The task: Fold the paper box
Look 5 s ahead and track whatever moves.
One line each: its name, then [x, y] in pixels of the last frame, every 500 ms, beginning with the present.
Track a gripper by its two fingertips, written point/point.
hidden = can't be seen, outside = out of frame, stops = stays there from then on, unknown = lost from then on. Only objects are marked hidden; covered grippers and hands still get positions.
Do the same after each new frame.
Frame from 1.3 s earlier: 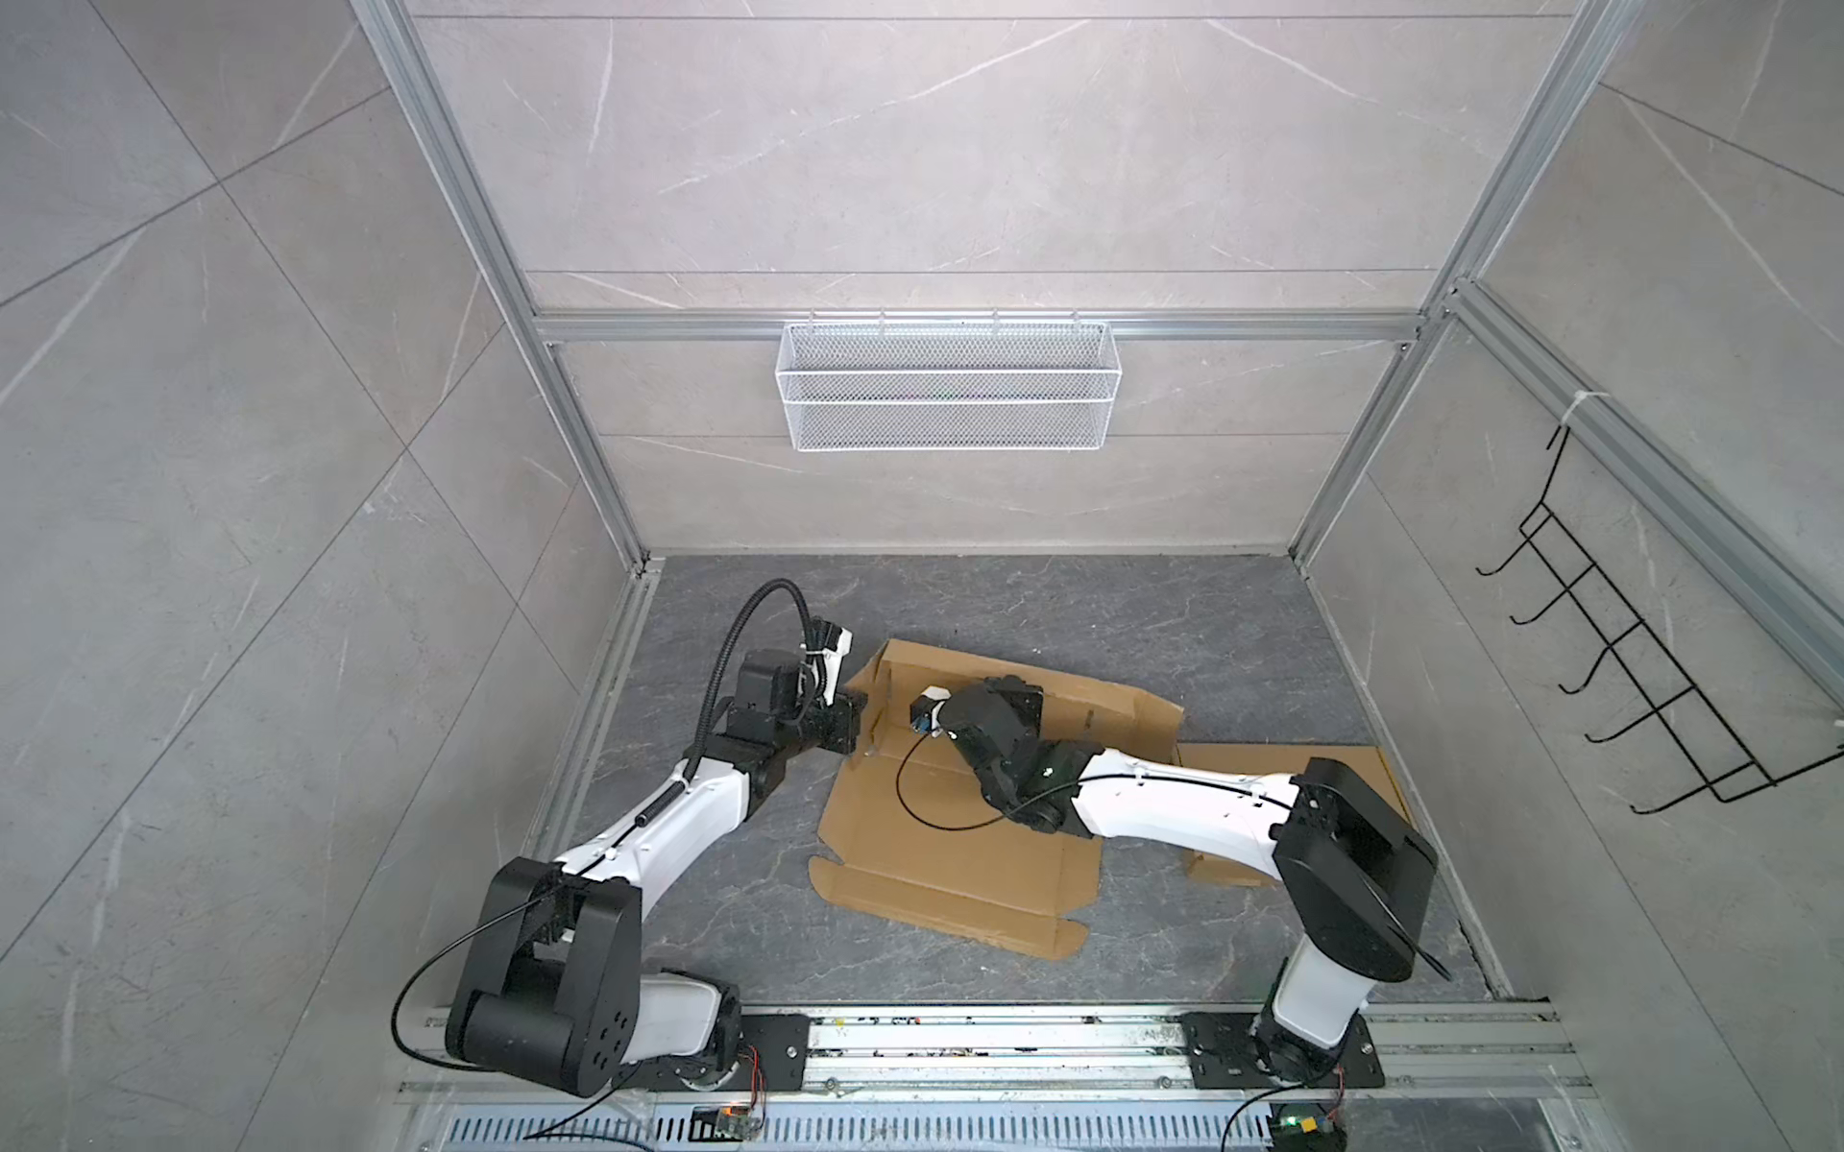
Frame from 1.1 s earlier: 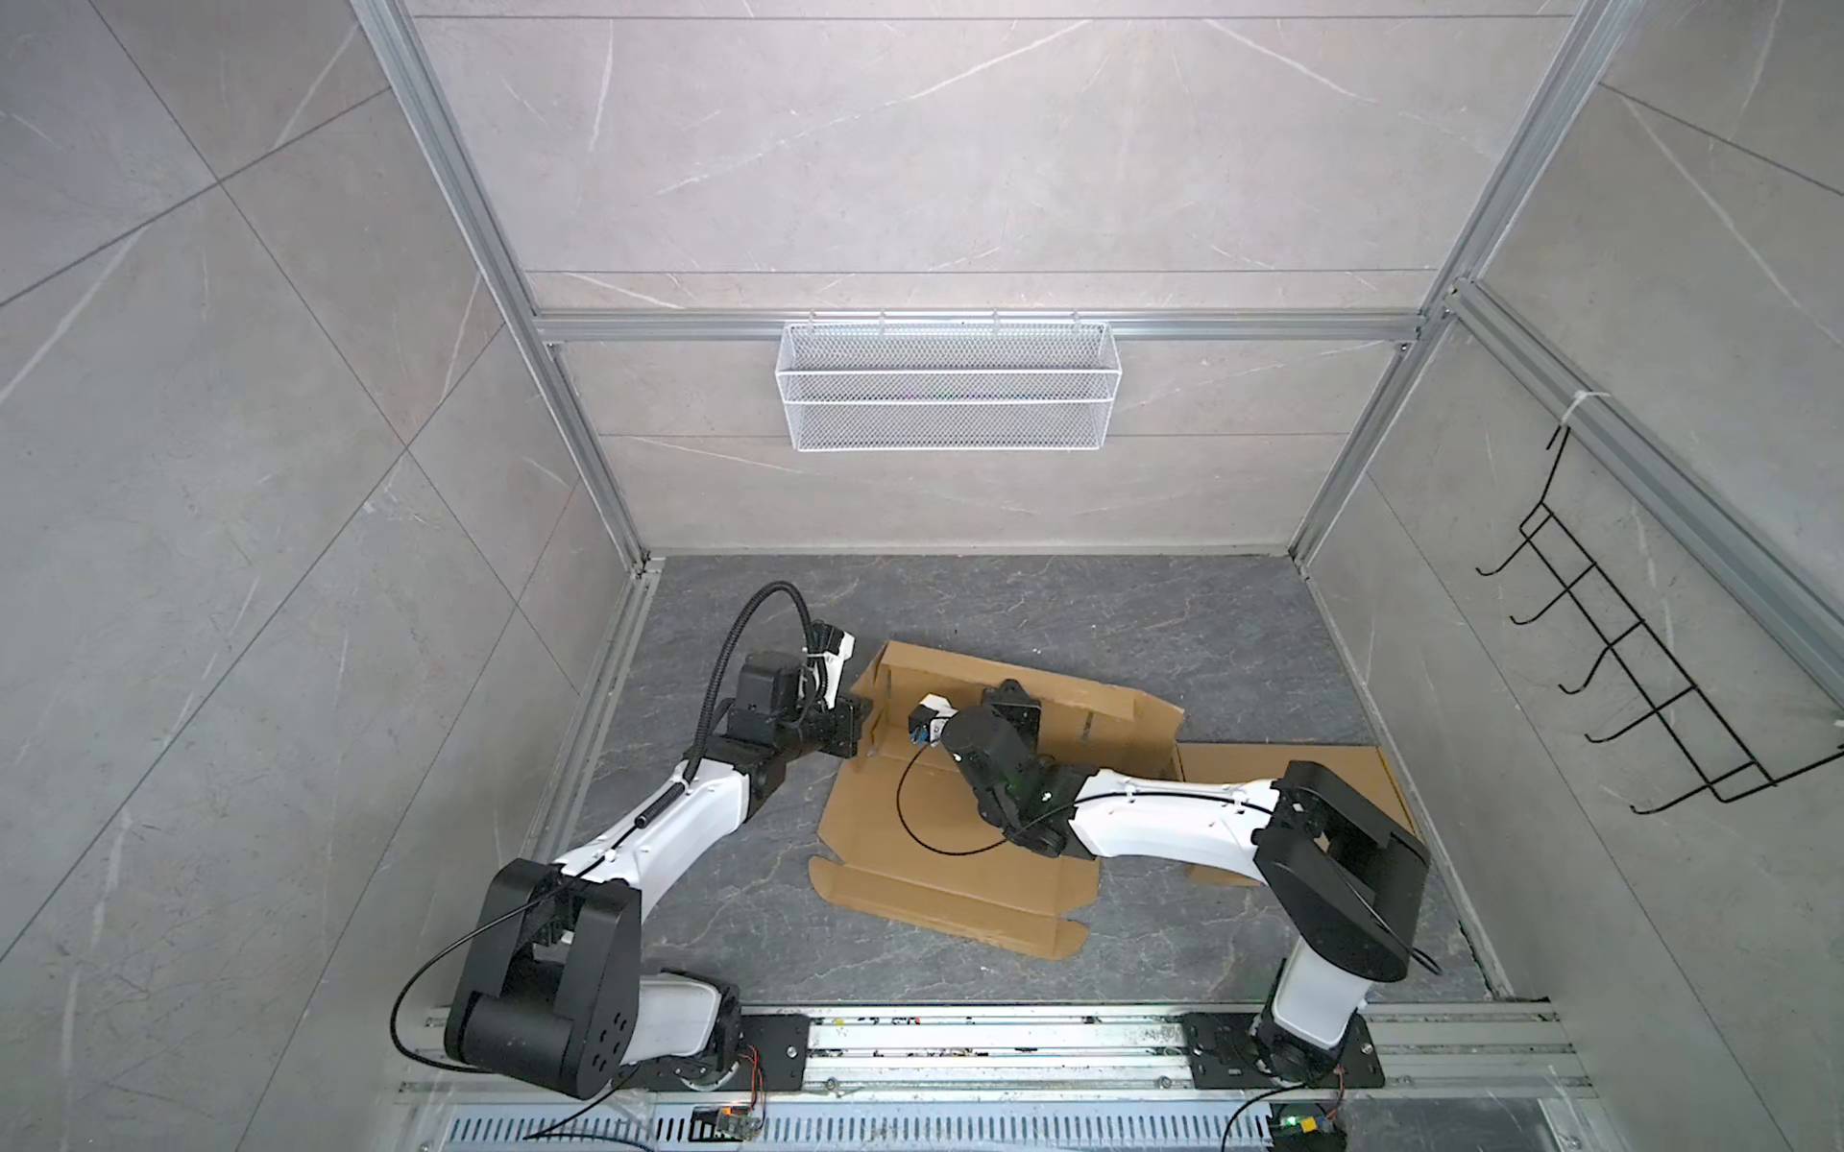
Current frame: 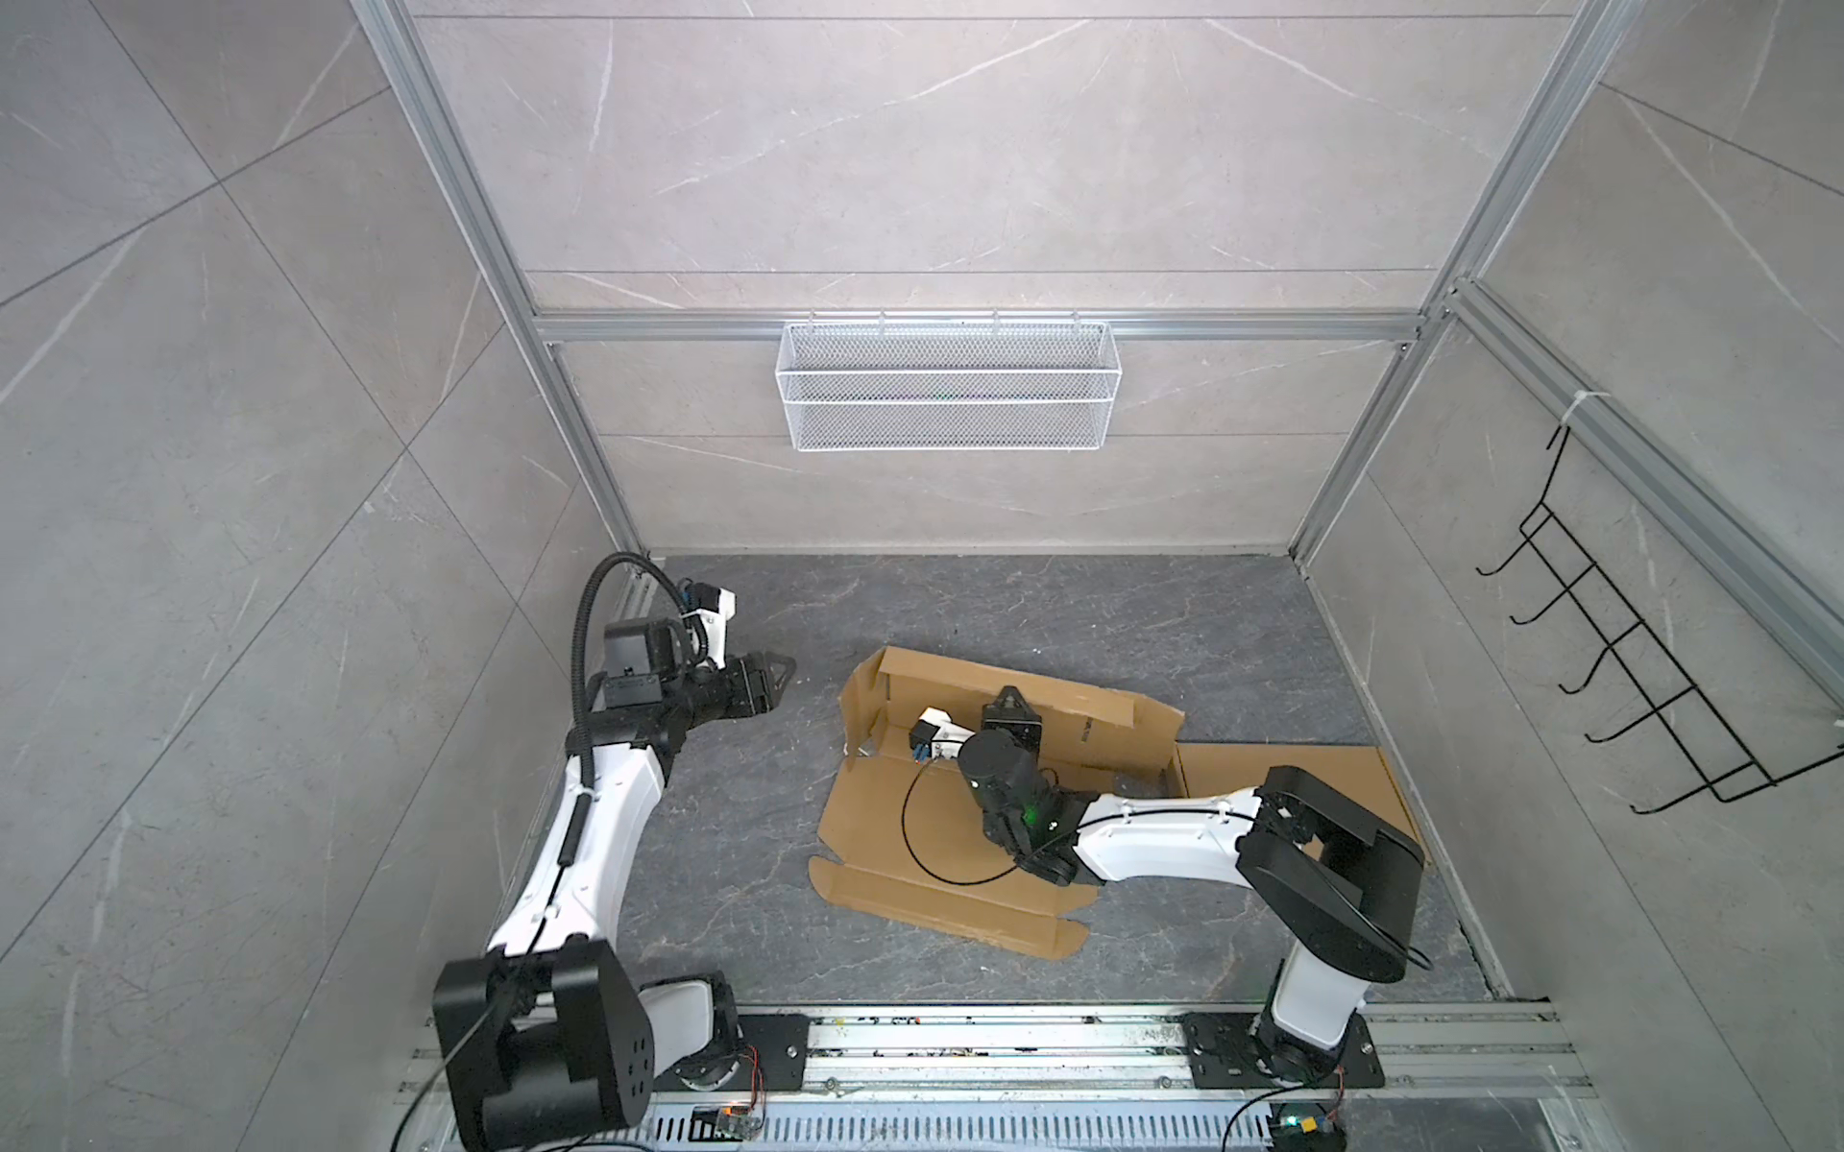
left gripper: [795, 662]/[789, 674] [831, 676]/[825, 689] [867, 689]/[861, 705] [896, 701]/[891, 718] [899, 707]/[893, 722] [895, 717]/[887, 725] [892, 721]/[883, 727] [888, 723]/[879, 729] [873, 729]/[864, 732] stops
right gripper: [1006, 688]/[1017, 691] [1004, 688]/[1016, 691] [1003, 688]/[1015, 691] [1002, 688]/[1013, 690] [998, 683]/[1009, 686] [989, 652]/[1002, 673] [979, 661]/[993, 685] [965, 691]/[980, 708] [1052, 668]/[1060, 688] [1037, 691]/[1052, 717] [1020, 685]/[1034, 706]

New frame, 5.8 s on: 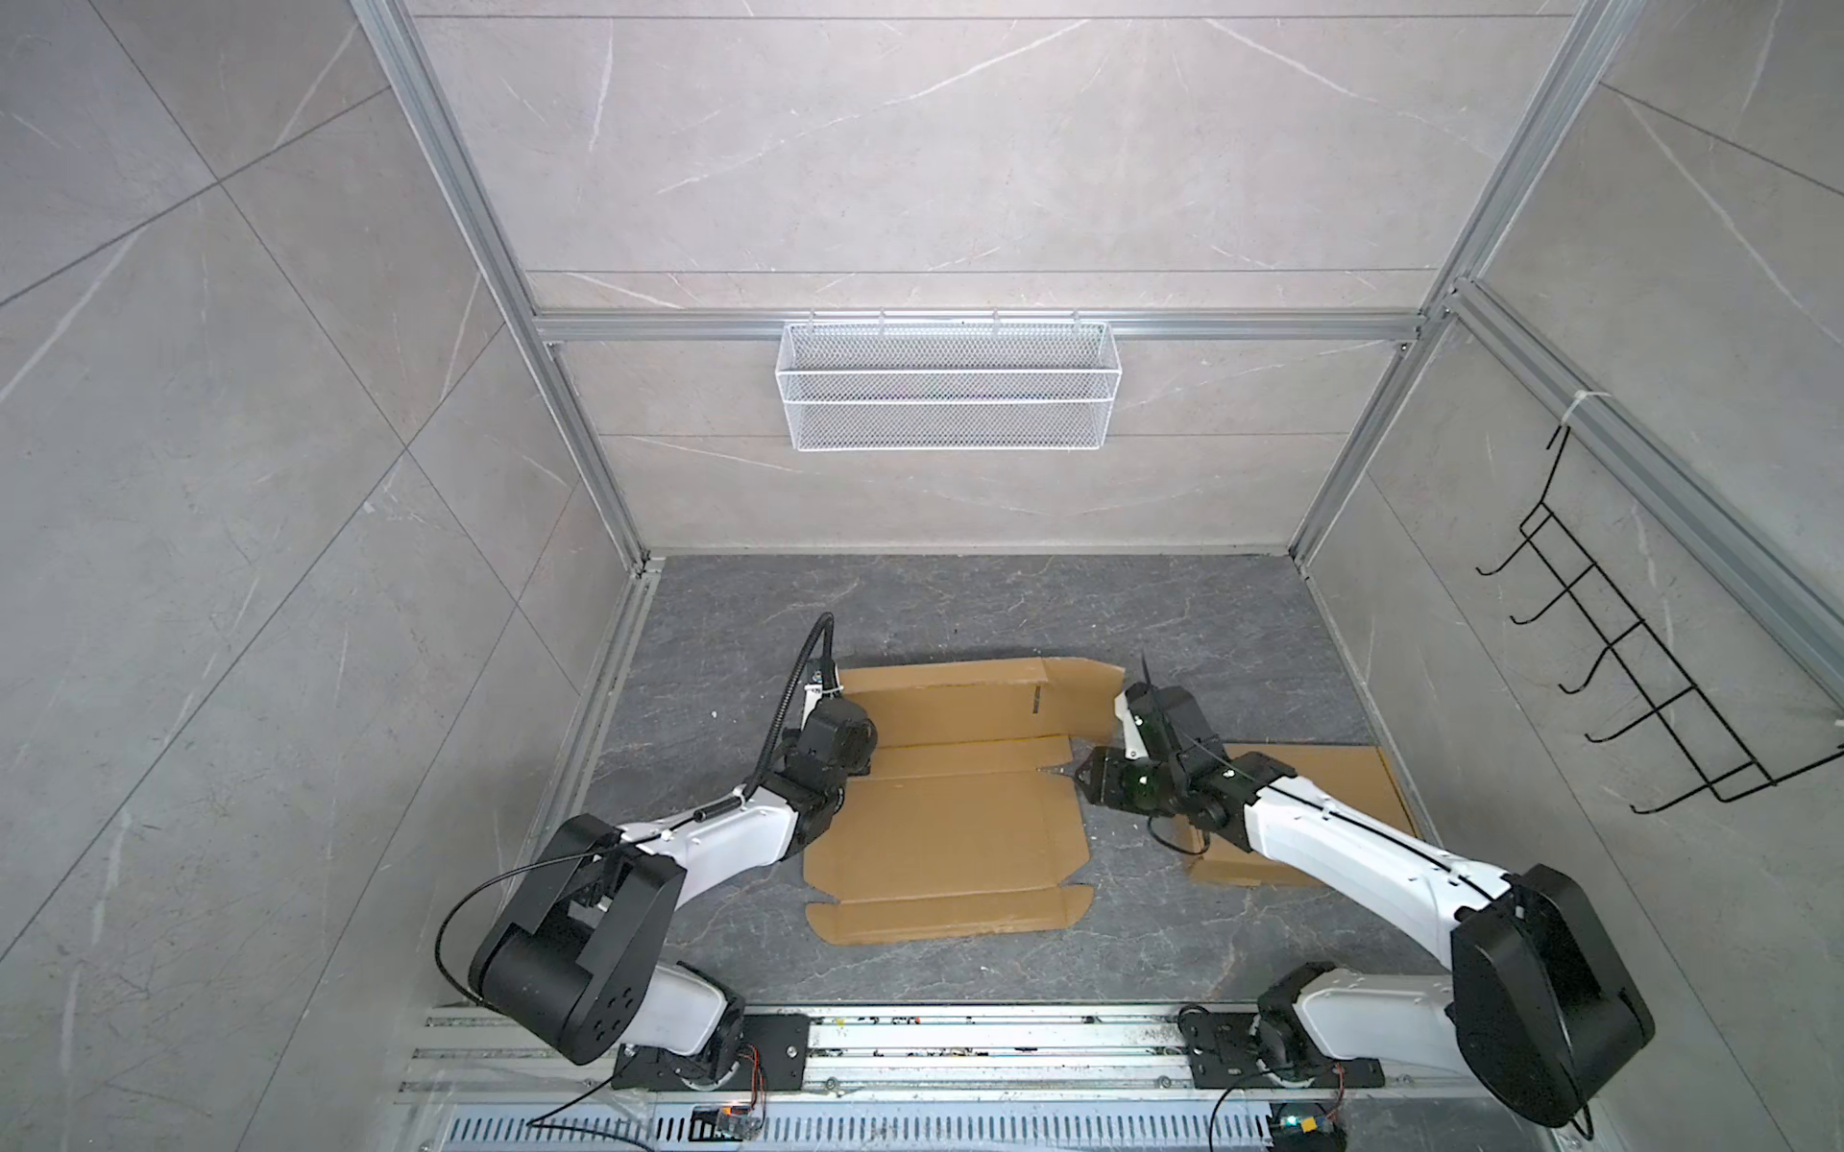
right gripper: [1072, 766]/[1080, 783] [1049, 757]/[1057, 775] [1046, 752]/[1055, 769] [1026, 757]/[1034, 772] [1008, 760]/[1017, 775] [1100, 688]/[1108, 710] [1095, 669]/[1108, 690] [1091, 677]/[1108, 698] [1098, 700]/[1112, 720] [1095, 717]/[1109, 740] [1095, 720]/[1109, 743]

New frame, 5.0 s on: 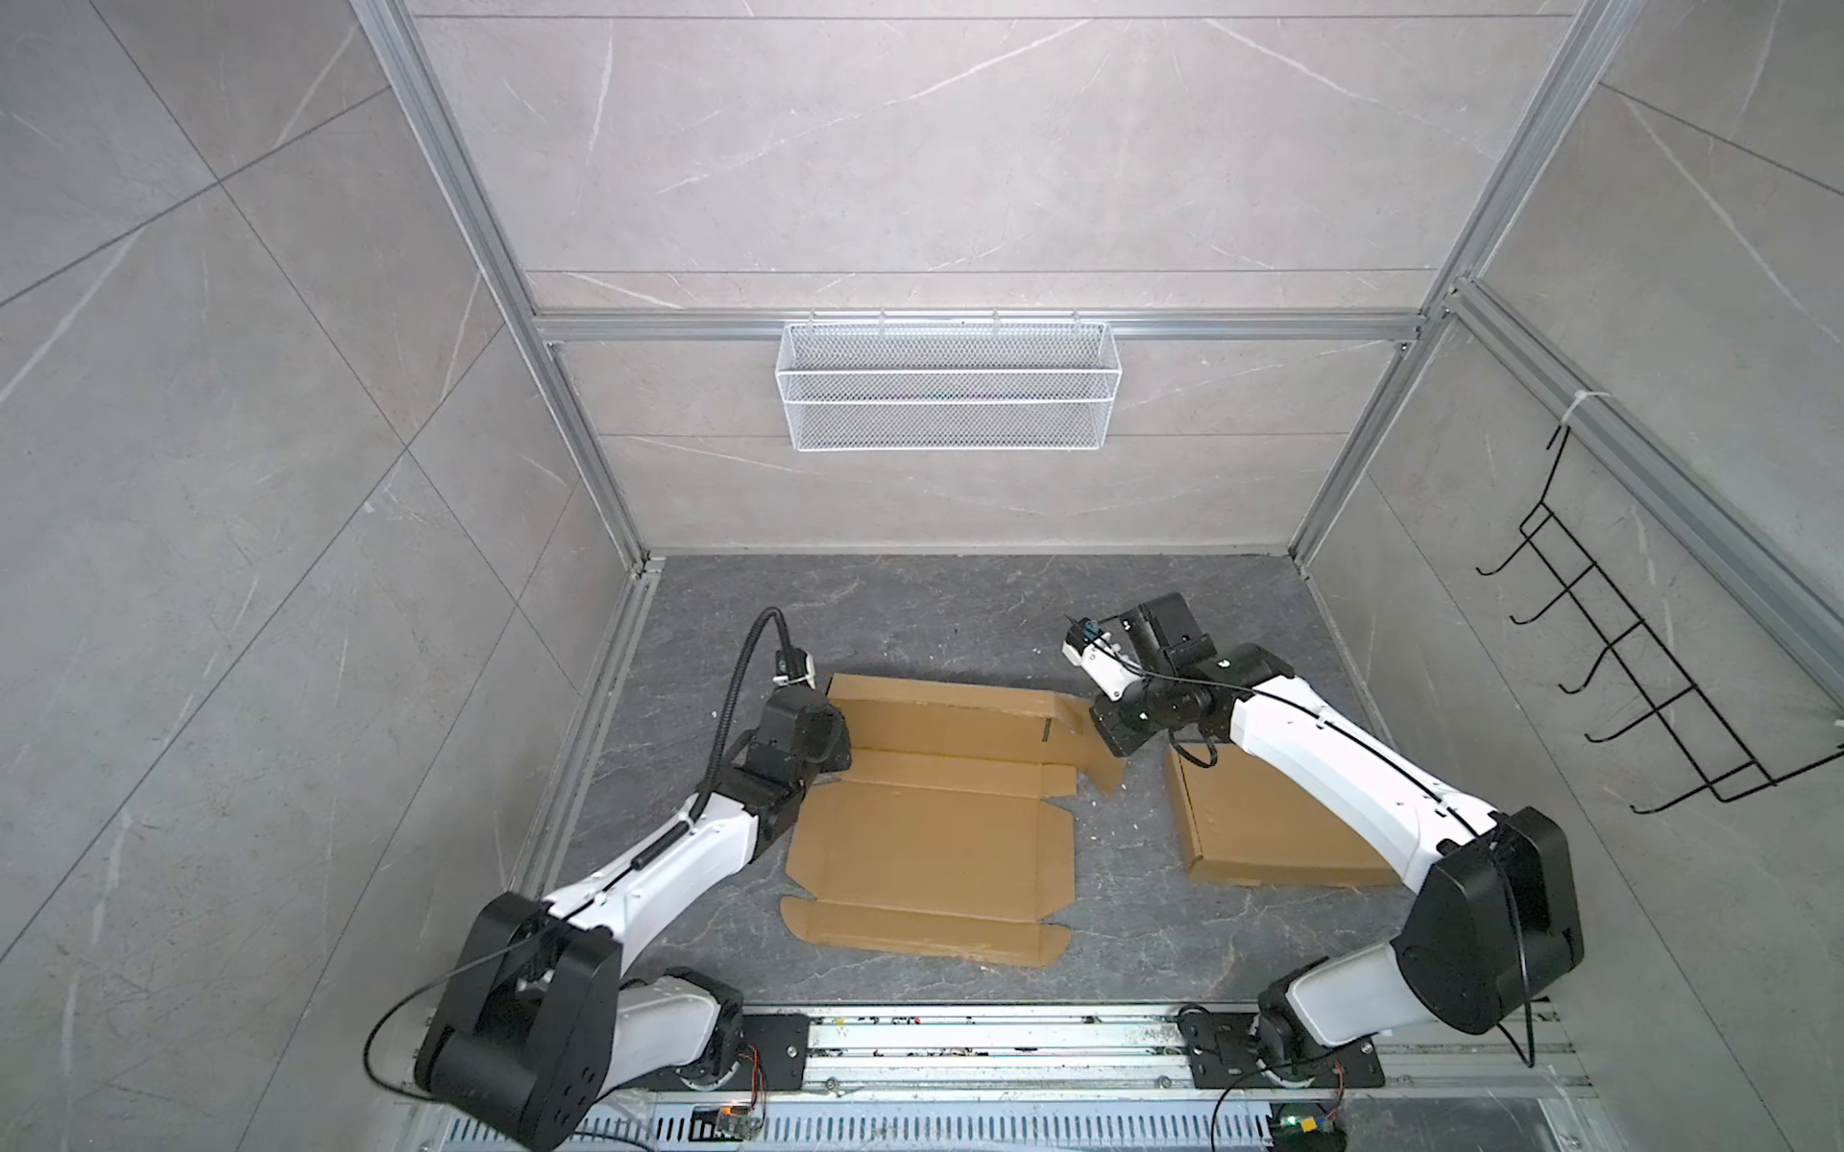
left gripper: [844, 720]/[836, 723] [959, 786]/[951, 799] [1046, 837]/[1037, 853] [1069, 850]/[1060, 864] [1055, 852]/[1046, 866] [963, 809]/[954, 823] [891, 764]/[882, 775] [863, 741]/[855, 748] [842, 723]/[833, 726] stops
right gripper: [1095, 720]/[1109, 743] [1093, 718]/[1107, 741] [1086, 714]/[1099, 737] [1069, 723]/[1080, 746] [1057, 738]/[1069, 763] [1057, 740]/[1069, 766] [1057, 742]/[1068, 768] [1056, 744]/[1067, 770] [1050, 750]/[1061, 773] [1038, 760]/[1046, 772] [1068, 732]/[1076, 744]

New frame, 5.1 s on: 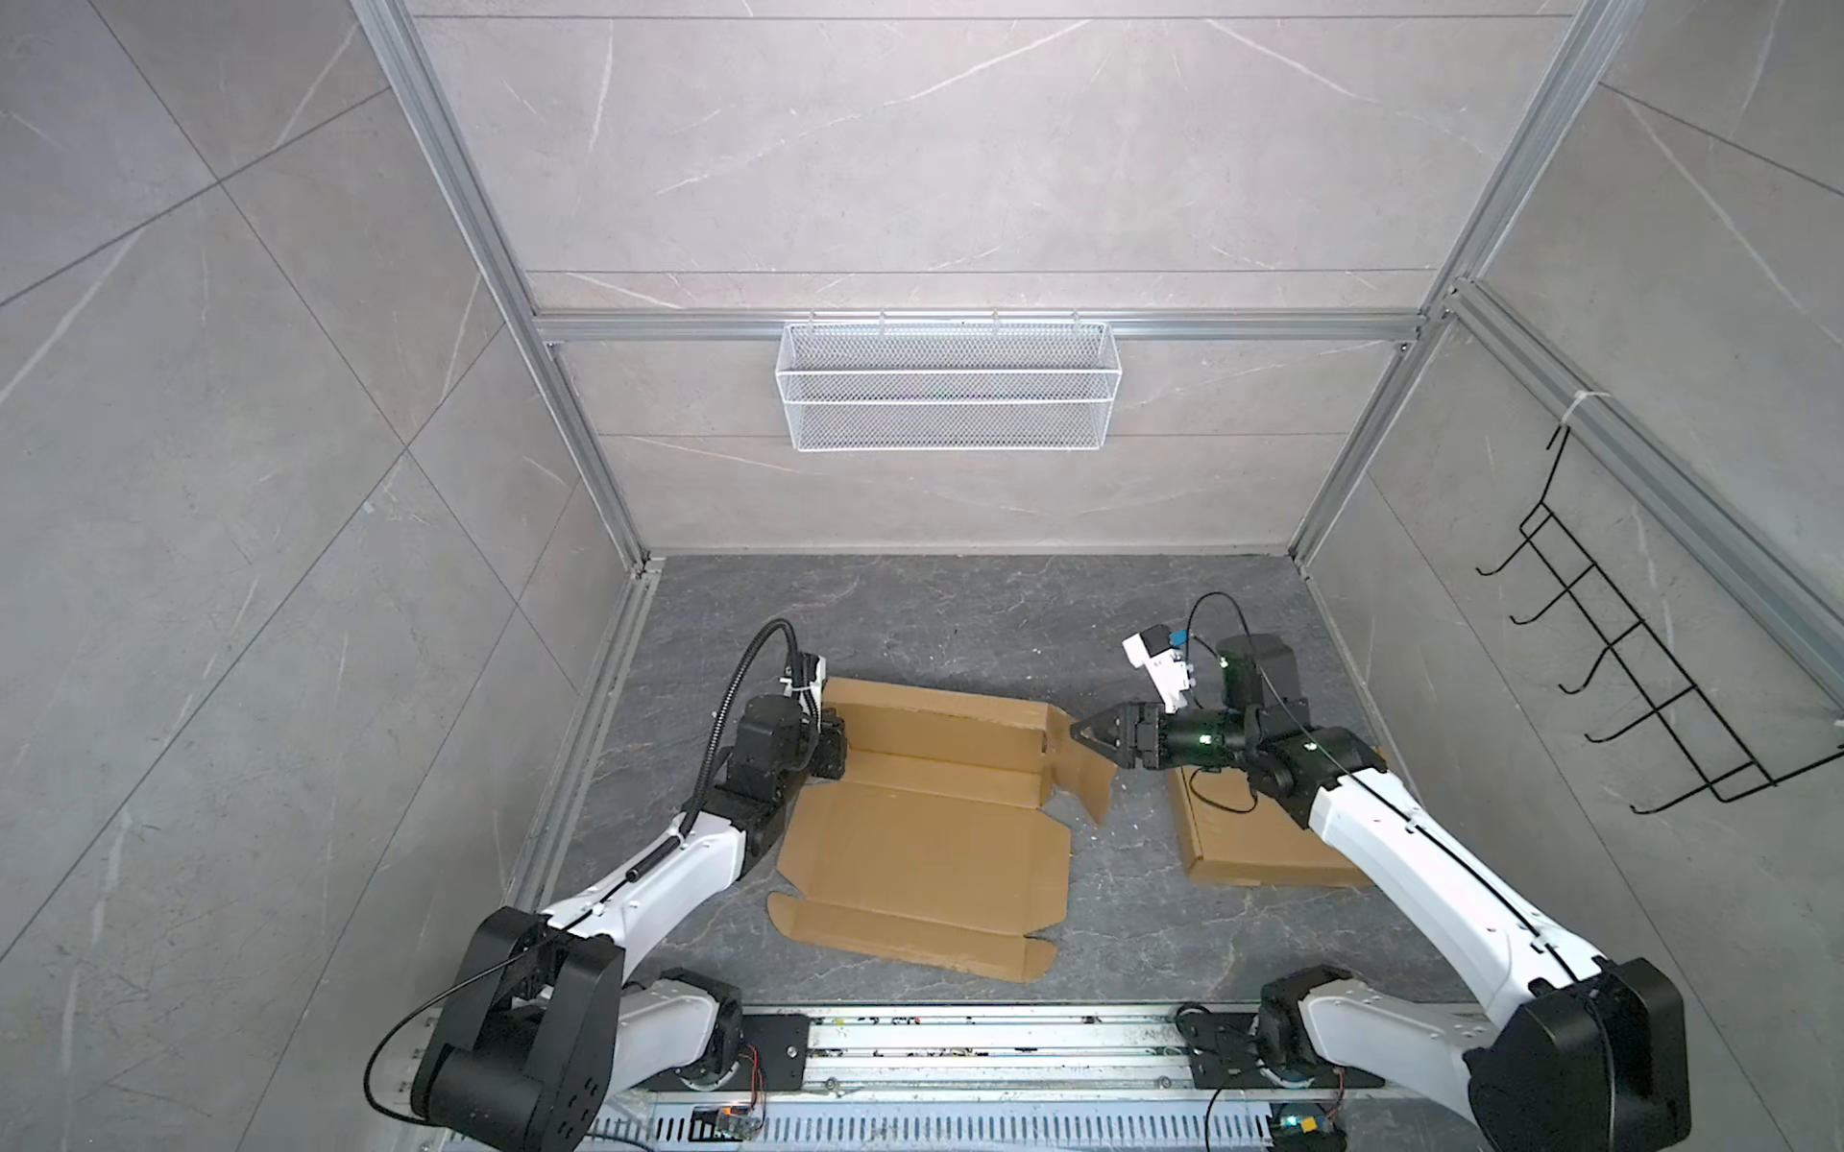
right gripper: [1072, 729]/[1080, 740] [1094, 718]/[1104, 735] [1095, 736]/[1107, 758] [1039, 777]/[1054, 794] [1017, 750]/[1031, 769] [1014, 733]/[1026, 751] [1008, 721]/[1019, 738] [1008, 722]/[1019, 740] [1022, 726]/[1033, 748] [1043, 679]/[1063, 704] [1040, 676]/[1055, 696]

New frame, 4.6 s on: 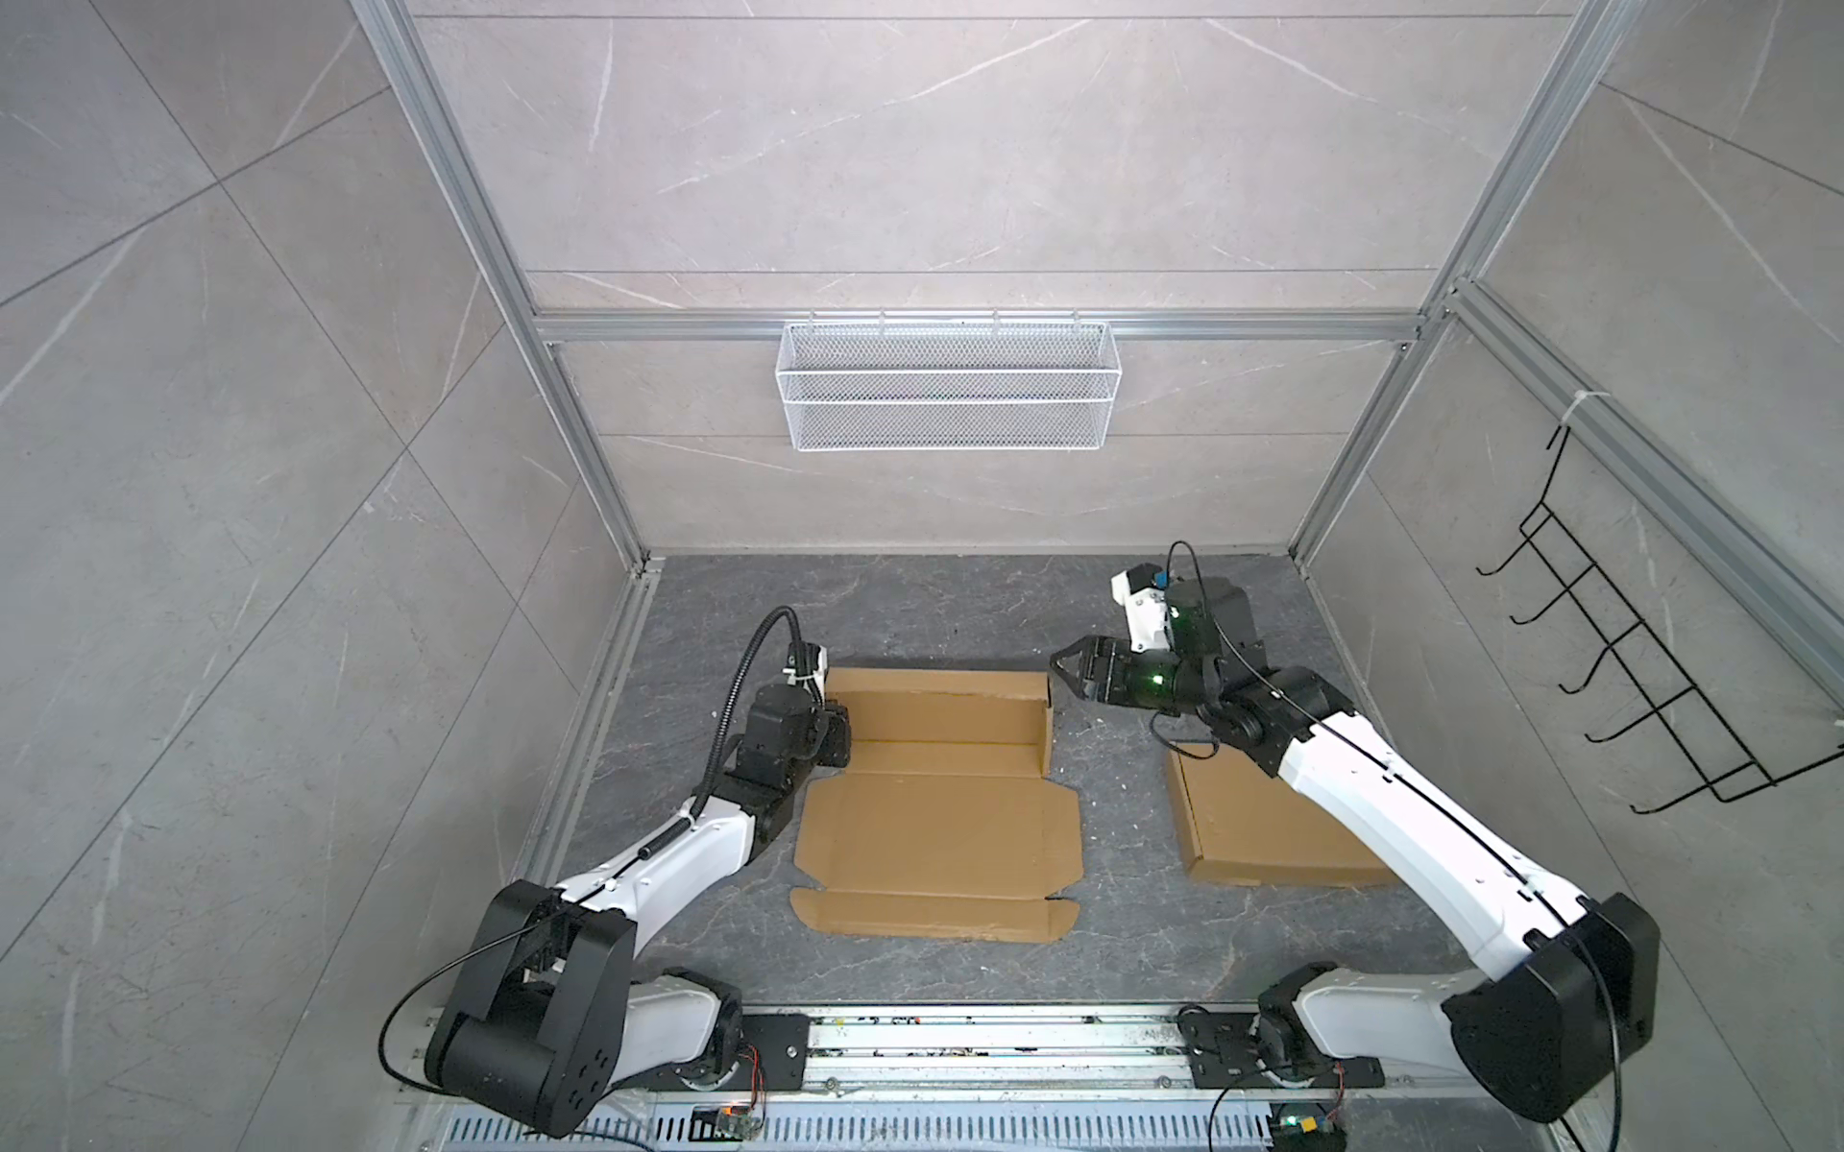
brown cardboard box with flaps: [939, 806] [936, 812] [931, 812] [914, 805] [898, 812] [896, 824] [918, 805] [933, 787] [933, 753] [935, 723] [942, 725]
left gripper: [844, 711]/[836, 714] [850, 714]/[841, 717] [853, 711]/[844, 714] [858, 675]/[850, 684] [860, 666]/[851, 676] [869, 689]/[857, 695] [892, 683]/[880, 687] [888, 634]/[876, 647] [862, 583]/[851, 612] [844, 581]/[837, 609] [796, 628]/[795, 659]
right gripper: [1049, 660]/[1072, 685] [1037, 683]/[1049, 700] [1034, 694]/[1046, 711] [1061, 671]/[1073, 688] [1057, 675]/[1070, 690] [1002, 720]/[1016, 732] [964, 741]/[978, 754] [966, 730]/[979, 744] [991, 727]/[1001, 743] [1013, 761]/[1023, 776] [1021, 730]/[1034, 748]

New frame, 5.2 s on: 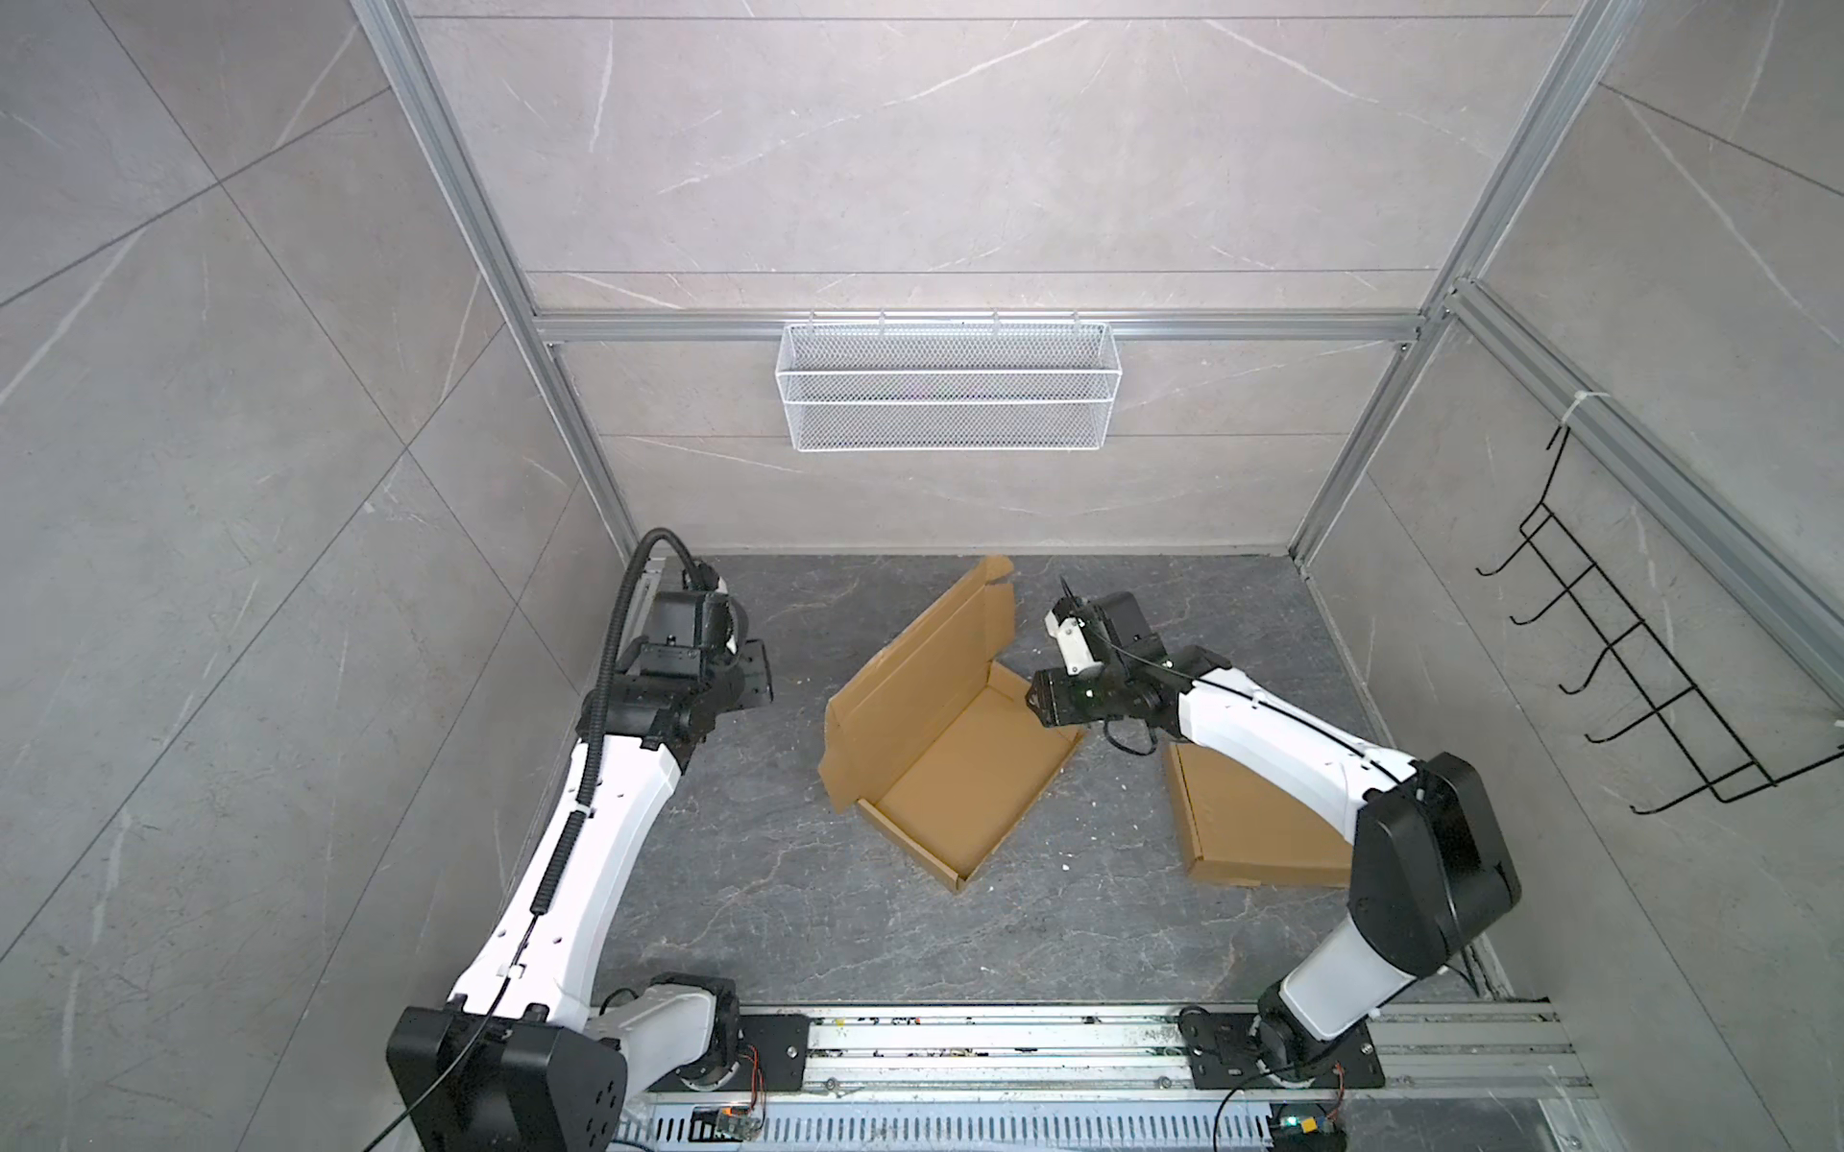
brown cardboard box with flaps: [945, 726] [945, 726] [951, 677] [960, 684] [962, 685] [962, 685] [954, 691] [954, 694] [959, 697] [957, 703] [965, 714]
left gripper: [769, 660]/[772, 691] [769, 732]/[777, 756] [775, 734]/[781, 757] [801, 701]/[800, 721] [822, 674]/[818, 692] [841, 648]/[836, 665] [838, 642]/[833, 660] [847, 657]/[841, 674] [856, 662]/[850, 680] [856, 674]/[850, 691] [864, 688]/[859, 706]
right gripper: [1026, 697]/[1040, 717] [1021, 697]/[1035, 715] [1037, 717]/[1046, 734] [1064, 708]/[1075, 725] [1069, 668]/[1082, 684] [1069, 622]/[1083, 636] [1066, 634]/[1080, 648] [1060, 645]/[1075, 662] [1066, 654]/[1075, 674] [1055, 677]/[1060, 694] [1055, 700]/[1060, 717]

